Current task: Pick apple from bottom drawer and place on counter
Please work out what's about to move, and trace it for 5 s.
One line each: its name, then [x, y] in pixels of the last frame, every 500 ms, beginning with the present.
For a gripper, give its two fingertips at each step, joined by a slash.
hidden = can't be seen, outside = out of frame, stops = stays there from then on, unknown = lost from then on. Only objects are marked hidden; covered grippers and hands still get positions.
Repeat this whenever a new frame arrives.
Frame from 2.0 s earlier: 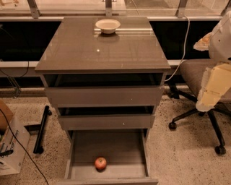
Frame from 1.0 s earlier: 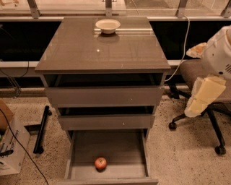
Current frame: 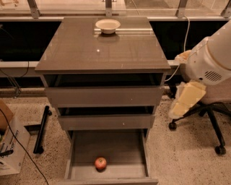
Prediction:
robot gripper with yellow fingers: [173, 116]/[176, 59] [158, 123]/[163, 69] [144, 130]/[150, 79] [133, 135]/[139, 88] [127, 138]/[135, 94] [126, 140]/[133, 99] [126, 143]/[133, 103] [126, 149]/[131, 111] [125, 154]/[130, 119] [124, 159]/[128, 125] [119, 160]/[123, 129]

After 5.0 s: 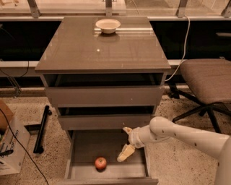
red apple: [101, 163] [101, 163] [101, 163] [101, 163] [101, 163] [101, 163] [101, 163] [101, 163] [101, 163] [103, 161] [106, 156]
robot gripper with yellow fingers: [119, 160]/[123, 129] [116, 163]/[120, 133] [114, 164]/[118, 135] [112, 164]/[117, 137] [110, 165]/[114, 140] [104, 168]/[110, 143] [100, 170]/[106, 147] [98, 171]/[103, 152] [96, 168]/[100, 156] [98, 167]/[101, 155] [101, 162]/[103, 149]

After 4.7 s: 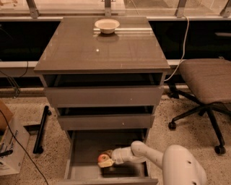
red apple: [104, 160] [107, 154] [110, 150] [113, 132] [114, 112] [114, 97] [117, 93] [120, 85] [118, 71] [115, 56] [117, 50]
robot gripper with yellow fingers: [99, 165]/[102, 154] [103, 161]/[104, 147] [105, 158]/[106, 143] [107, 140]/[109, 124] [107, 120]/[111, 103] [107, 106]/[111, 89] [109, 101]/[113, 84] [113, 93]/[115, 76] [111, 79]/[114, 63] [107, 63]/[111, 49] [109, 55]/[113, 42]

